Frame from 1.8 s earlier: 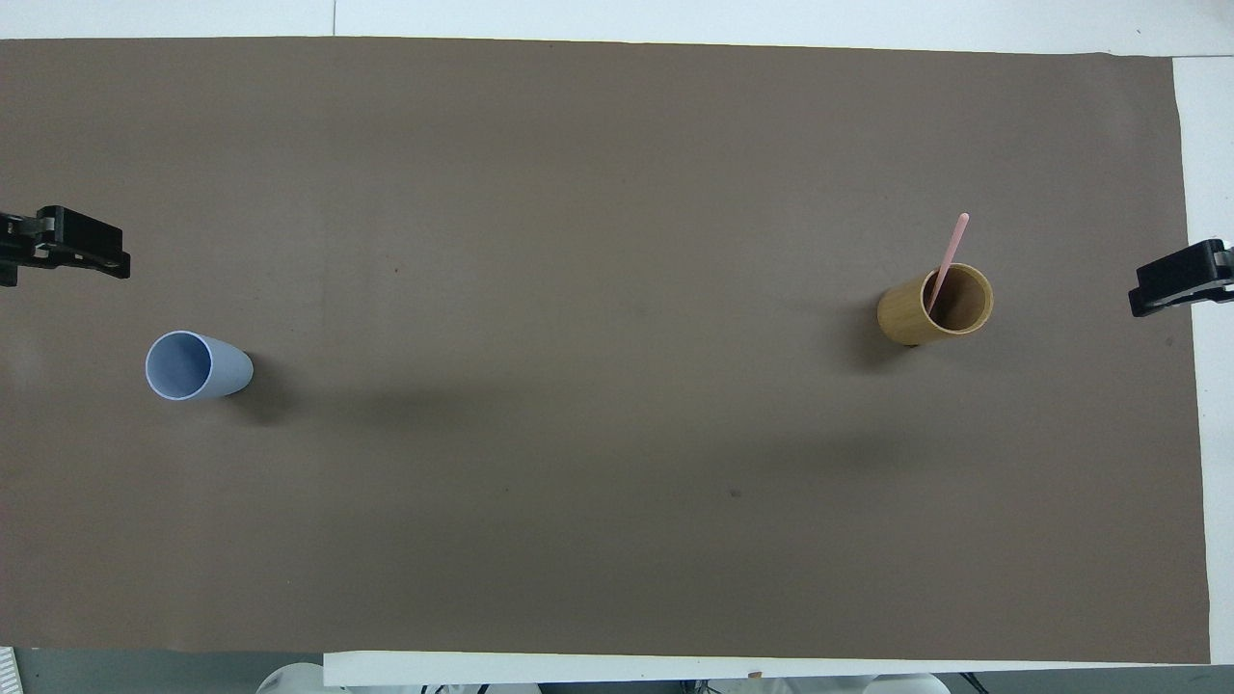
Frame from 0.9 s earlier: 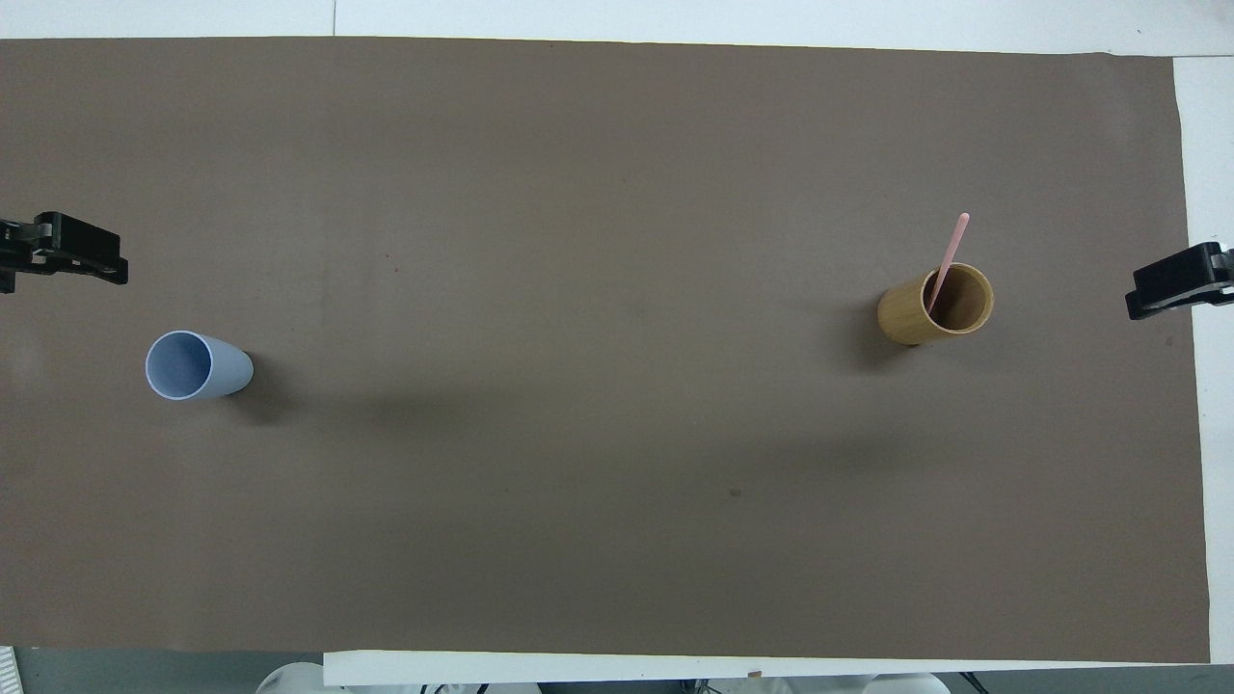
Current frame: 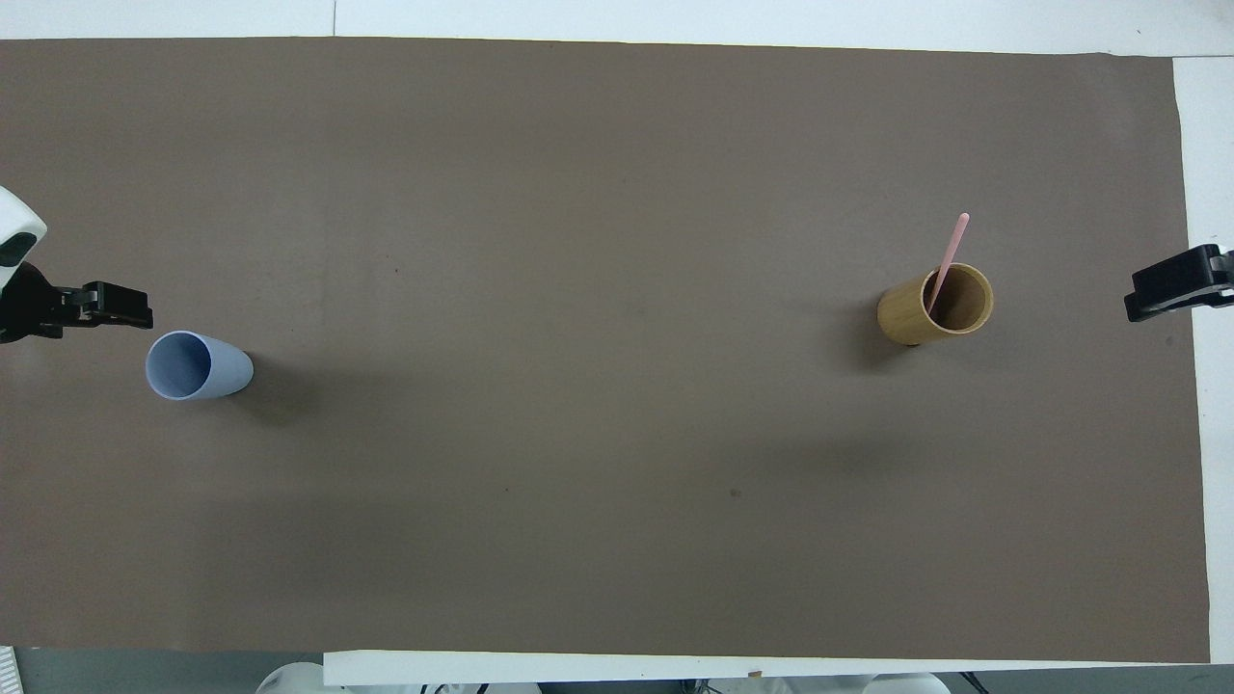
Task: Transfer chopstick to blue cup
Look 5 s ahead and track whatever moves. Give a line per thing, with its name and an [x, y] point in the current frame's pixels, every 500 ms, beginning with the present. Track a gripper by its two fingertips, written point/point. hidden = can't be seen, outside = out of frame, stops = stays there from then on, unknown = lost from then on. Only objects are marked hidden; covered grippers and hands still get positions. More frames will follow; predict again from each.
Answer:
blue cup: [199, 366] [198, 366] [197, 368] [197, 370] [195, 369] [240, 348] [418, 346] [522, 345] [536, 342] stops
robot's left gripper: [140, 317]/[55, 326] [183, 337]/[105, 345] [189, 341]/[112, 349] [185, 346]/[107, 354] [178, 360]/[117, 364] [169, 357]/[166, 358] [381, 342]/[378, 343] [506, 356]/[503, 357] [520, 337]/[474, 354] [483, 304]/[407, 336] [247, 278]/[154, 288]
robot's right gripper: outside/[1135, 308] outside/[1135, 308] outside/[1135, 308] outside/[1135, 308] outside/[1135, 308] outside/[1135, 308] outside/[1135, 308] outside/[1135, 308] outside/[1128, 309] [1140, 246]/[1045, 271] [1032, 257]/[957, 290]

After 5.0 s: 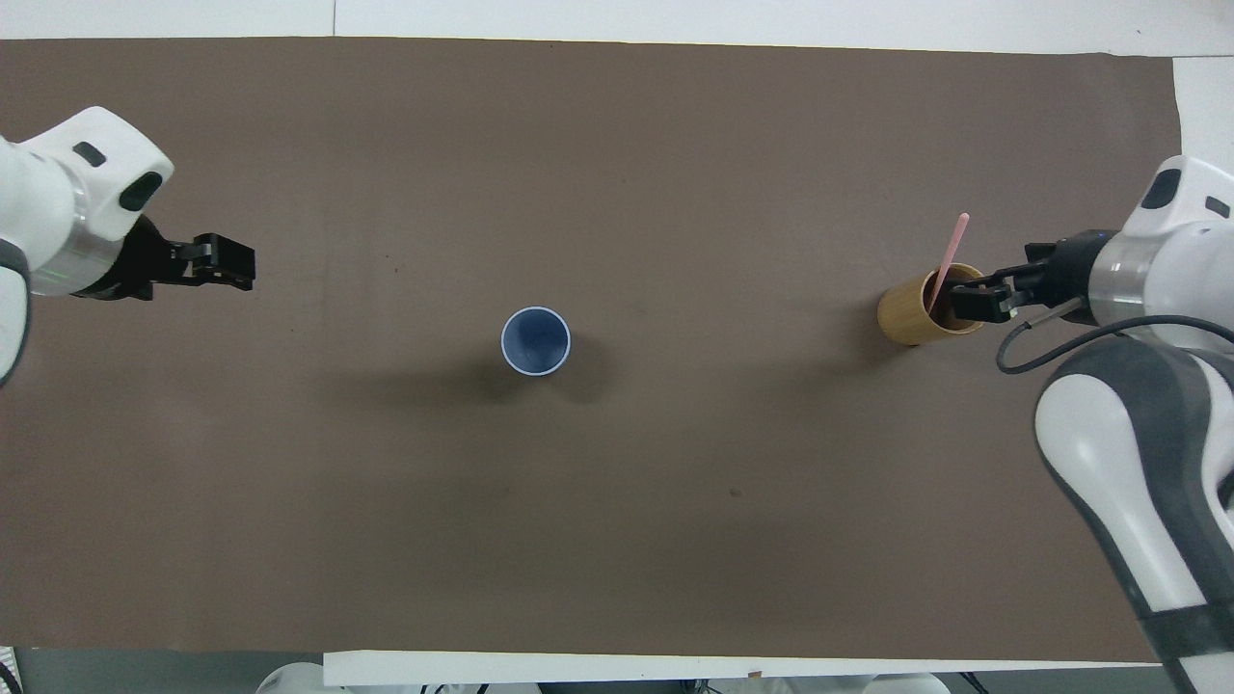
pink chopstick: [947, 266] [947, 266] [947, 266] [947, 266] [945, 265] [993, 238] [744, 267] hidden [536, 297] stops
robot's left gripper: [228, 278]/[135, 287] [149, 279]/[57, 284] [114, 272]/[17, 282] [95, 278]/outside [89, 280]/outside [78, 281]/outside [73, 282]/outside [73, 282]/outside [73, 284]/outside [60, 289]/outside [61, 289]/outside
robot's right gripper: [1019, 253]/[945, 286] [963, 235]/[904, 261] [968, 237]/[919, 258] [959, 232]/[925, 246] [942, 248]/[936, 250] [997, 205]/[990, 208] [804, 194]/[795, 195] [527, 304]/[519, 304] [543, 270]/[535, 270] [547, 262]/[538, 263] [618, 241]/[534, 243]

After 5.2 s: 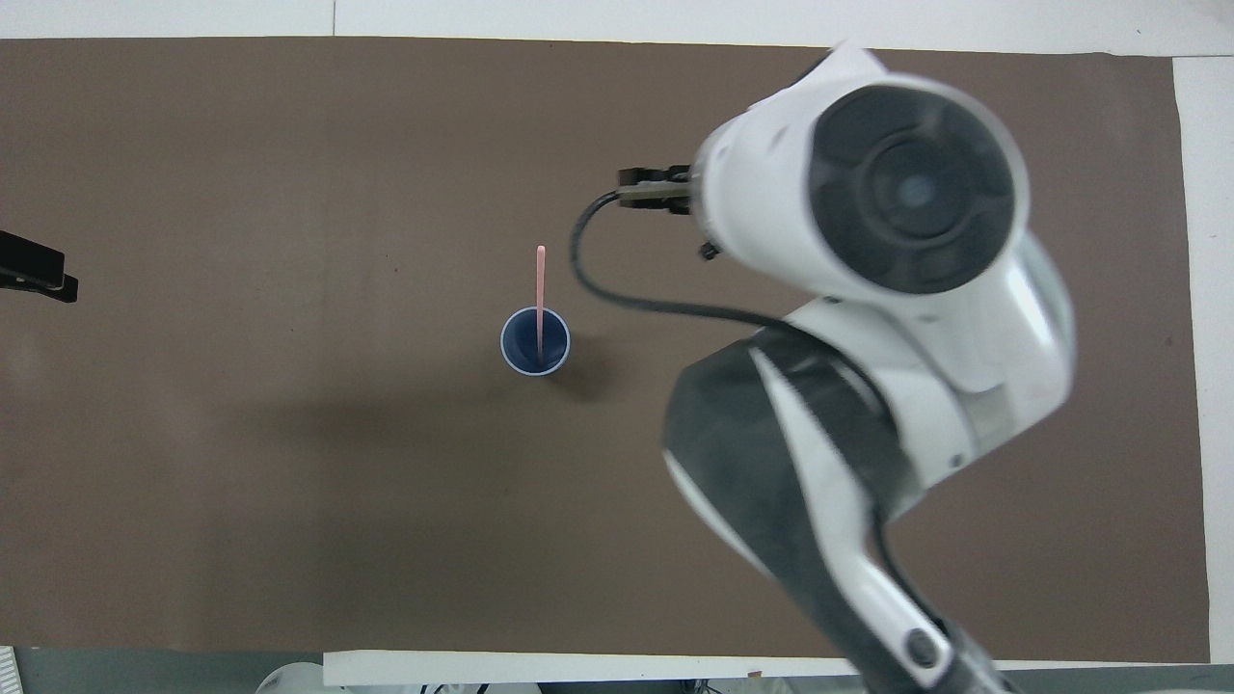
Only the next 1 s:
robot's right gripper: [768, 192]/[666, 190] [1230, 283]/[1106, 276] outside/[1171, 317]

